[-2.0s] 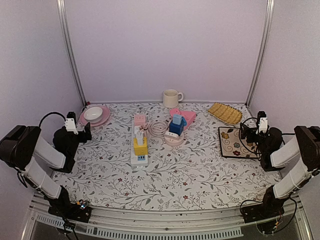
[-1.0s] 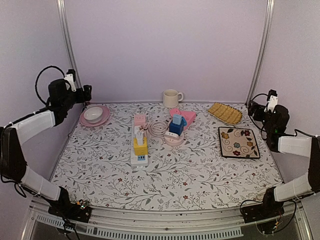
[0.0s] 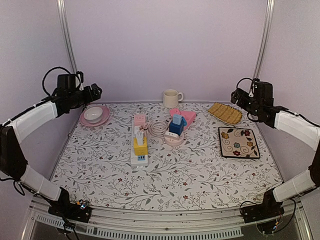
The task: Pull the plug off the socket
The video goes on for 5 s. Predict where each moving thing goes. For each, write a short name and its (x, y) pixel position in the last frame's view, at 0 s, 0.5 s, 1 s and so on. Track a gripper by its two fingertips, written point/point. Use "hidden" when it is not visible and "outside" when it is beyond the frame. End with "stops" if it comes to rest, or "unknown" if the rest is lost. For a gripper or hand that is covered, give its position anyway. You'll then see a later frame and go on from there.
white power strip: (139, 143) (139, 143) (139, 143) (139, 143) (139, 143) (143, 154) (145, 158) (146, 161) stops
small white charger plug: (139, 137) (139, 137) (139, 137) (139, 137) hidden hidden hidden (150, 156) hidden hidden hidden
yellow cube adapter: (141, 146) (141, 146) (141, 146) (141, 146) (141, 146) (148, 158) (150, 162) (151, 164) stops
white cube adapter: (140, 133) (140, 133) (140, 133) hidden hidden hidden hidden hidden hidden hidden (146, 149)
pink cube adapter: (139, 121) (139, 121) hidden (139, 121) hidden hidden hidden (140, 137) stops
robot's left gripper: (87, 97)/(102, 91) (104, 121)/(119, 116) (104, 132)/(119, 126) (99, 134)/(114, 125) (97, 139)/(112, 132) (108, 146)/(121, 140) (126, 159)/(139, 156) (131, 160)/(144, 157) (131, 161)/(144, 158) (131, 162)/(145, 159) (129, 160)/(143, 158)
robot's right gripper: (232, 94)/(246, 103) (165, 112)/(184, 113) (137, 128)/(151, 127) (136, 136)/(148, 133) (136, 139)/(144, 139) (141, 147)/(146, 146) (144, 157)/(154, 154) (145, 155)/(154, 152) (148, 156)/(154, 155) (142, 148)/(148, 146) (175, 146)/(182, 145)

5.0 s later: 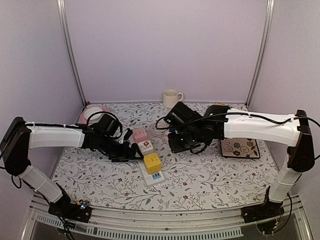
small white charger plug: hidden (196, 169) (191, 174) (190, 175) (191, 177) stops
yellow cube adapter: (153, 164) (153, 164) (153, 164) (153, 164) (153, 164) (153, 164) (153, 164) (153, 164) (156, 162) (173, 152) (186, 151)
robot's left gripper: (129, 160)/(143, 158) (131, 146)/(145, 143) (129, 146)/(143, 144) (126, 144)/(140, 142) (125, 144)/(139, 141) (127, 148)/(141, 144) (130, 150)/(144, 146) (129, 151)/(143, 147) (128, 151)/(143, 148) (128, 149)/(143, 146) (131, 136)/(147, 133)
robot's right gripper: (172, 146)/(178, 144) (193, 168)/(197, 169) (185, 171)/(192, 174) (193, 170)/(208, 175) (164, 153)/(184, 153) (144, 162)/(163, 158) (144, 166)/(160, 162) (146, 165)/(158, 161) (146, 163)/(159, 158) (161, 147)/(175, 144) (185, 148)/(195, 151)

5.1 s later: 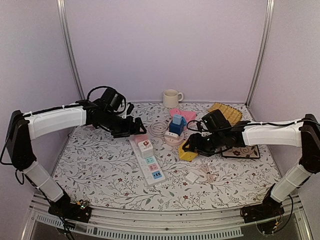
white power strip: (146, 161) (146, 161) (146, 161) (146, 161) (146, 161) (146, 161) (146, 161) (146, 161) (146, 169) (147, 175) (147, 174)
yellow cube adapter: (188, 151) (186, 156) (189, 158) (193, 159) (197, 158) stops
robot's left gripper: (130, 135)/(146, 132) (127, 137)/(143, 134) (126, 138)/(142, 135) (126, 138)/(142, 135) (125, 137)/(141, 134) (119, 144)/(133, 138) (117, 143)/(131, 137) (118, 145)/(132, 139) (122, 145)/(135, 138) (124, 152)/(138, 145) (124, 151)/(138, 146)
robot's right gripper: (183, 148)/(194, 152) (183, 152)/(192, 157) (186, 153)/(196, 160) (191, 151)/(204, 158) (183, 136)/(199, 140) (141, 142)/(159, 140) (139, 150)/(156, 146) (141, 153)/(152, 149) (141, 167)/(153, 162) stops

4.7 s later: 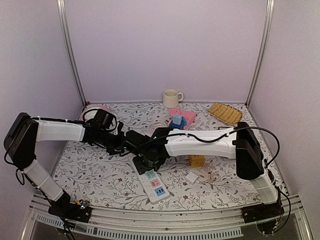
white cube adapter: hidden hidden hidden hidden (167, 153) (167, 159) (173, 160) (179, 158) stops
robot's left gripper: (124, 151)/(138, 145) (124, 151)/(138, 145) (123, 150)/(137, 145) (123, 149)/(137, 144) (120, 147)/(135, 143) (117, 144)/(133, 140) (117, 143)/(133, 139) (119, 141)/(135, 137) (110, 141)/(127, 136) (102, 149)/(118, 143) (106, 154)/(121, 148)
robot's right gripper: (140, 167)/(152, 162) (141, 166)/(153, 160) (141, 163)/(153, 158) (143, 156)/(155, 151) (163, 153)/(174, 154) (160, 159)/(170, 161) (167, 160)/(182, 164) (173, 154)/(188, 157) (139, 144)/(157, 141) (128, 149)/(144, 142) (132, 150)/(143, 145)

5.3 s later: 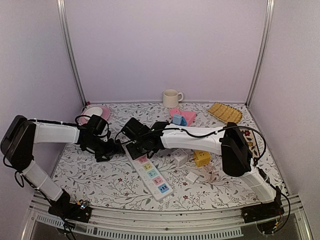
pink cube adapter: hidden hidden hidden hidden hidden hidden hidden (199, 136) (198, 141) (199, 143) (204, 143)
robot's left gripper: (110, 159)/(125, 153) (113, 155)/(128, 149) (113, 155)/(129, 151) (113, 155)/(129, 151) (114, 155)/(130, 151) (111, 152)/(128, 150) (110, 139)/(128, 137) (110, 133)/(127, 131) stops
robot's right gripper: (132, 153)/(143, 147) (131, 154)/(142, 149) (132, 154)/(143, 149) (132, 154)/(144, 148) (131, 140)/(143, 135) (165, 132)/(177, 131) (198, 125)/(208, 130) (195, 131)/(203, 137) (194, 136)/(202, 142) (196, 135)/(207, 144) (202, 134)/(214, 142)

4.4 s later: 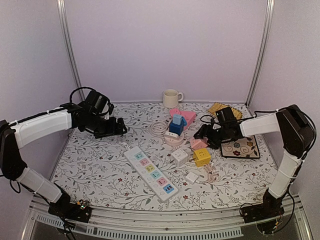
pink cube adapter: (198, 143) (203, 143) (208, 143) stops
round pink socket: (174, 139) (174, 139) (174, 139) (174, 139) (174, 139) (172, 139) (164, 142) (157, 150) (155, 152) (153, 153) (153, 154)
dark blue cube adapter: (176, 128) (176, 128) (176, 128) (176, 128) (176, 128) (175, 128) (169, 132) (162, 140) (160, 142) (158, 144) (158, 145)
light blue plug: (177, 119) (177, 119) (177, 119) (177, 119) (177, 119) (175, 119) (170, 123) (162, 132) (160, 134) (159, 135) (158, 136)
flat white adapter: (171, 135) (171, 135) (171, 135) (171, 135) (171, 135) (169, 135) (158, 137) (149, 144) (147, 147) (145, 149) (144, 149)
coiled pink socket cord: (158, 128) (158, 128) (158, 128) (158, 128) (158, 128) (158, 128) (157, 129) (154, 134) (153, 135) stops
robot's left gripper: (110, 134)/(127, 131) (109, 135)/(126, 131) (109, 134)/(126, 130) (111, 133)/(127, 130) (110, 133)/(127, 130) (109, 133)/(126, 129) (110, 134)/(127, 129) (119, 139)/(135, 134) (132, 142)/(144, 138) (136, 147)/(145, 144) (144, 145)/(146, 144)
robot's right gripper: (195, 136)/(205, 144) (201, 135)/(213, 143) (202, 129)/(216, 135) (176, 117)/(191, 120) (173, 113)/(186, 110) (168, 120)/(176, 117) (166, 121)/(170, 120) (157, 131)/(162, 130) (154, 134)/(160, 134) (154, 139)/(163, 138) (155, 141)/(162, 140)

